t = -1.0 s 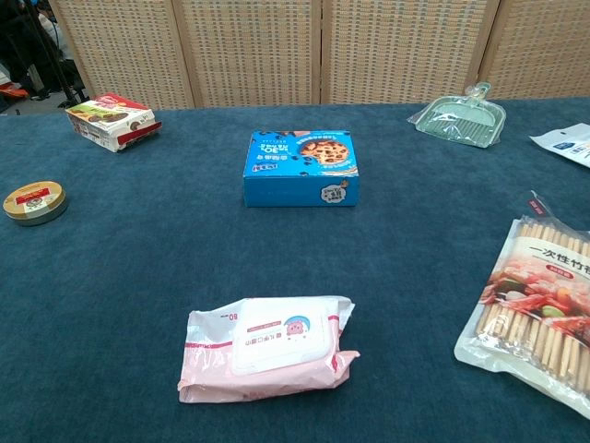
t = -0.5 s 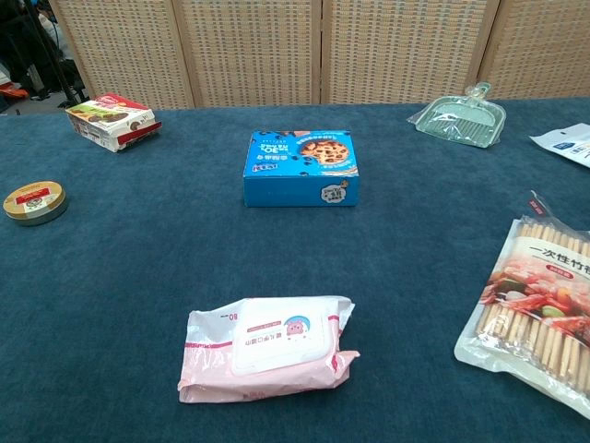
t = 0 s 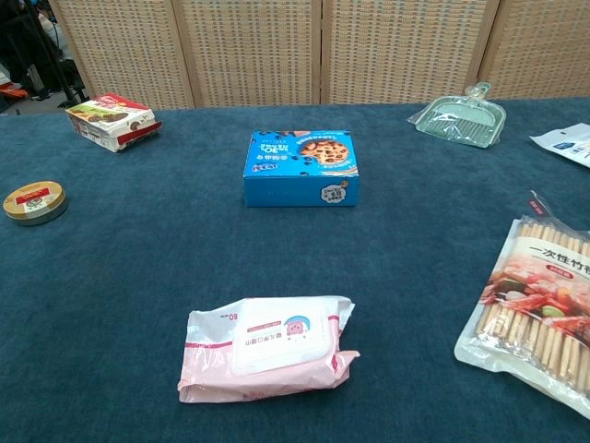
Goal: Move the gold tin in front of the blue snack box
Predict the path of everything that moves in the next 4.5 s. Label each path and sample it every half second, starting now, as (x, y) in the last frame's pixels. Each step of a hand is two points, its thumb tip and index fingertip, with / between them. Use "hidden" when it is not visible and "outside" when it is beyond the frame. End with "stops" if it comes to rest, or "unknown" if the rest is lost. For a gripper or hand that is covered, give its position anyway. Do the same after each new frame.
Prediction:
round gold tin: (35, 203) (35, 203) (33, 209) (109, 181) (260, 175) (319, 227) (312, 226) (301, 230) stops
five-fingered robot hand: outside (6, 231)/(52, 160) (20, 234)/(53, 188) (95, 208)/(132, 156) (241, 207)/(285, 145) (299, 257)/(337, 202) (295, 252)/(335, 188) (277, 213)/(323, 116) (170, 153)/(204, 43) (38, 137)/(57, 22)

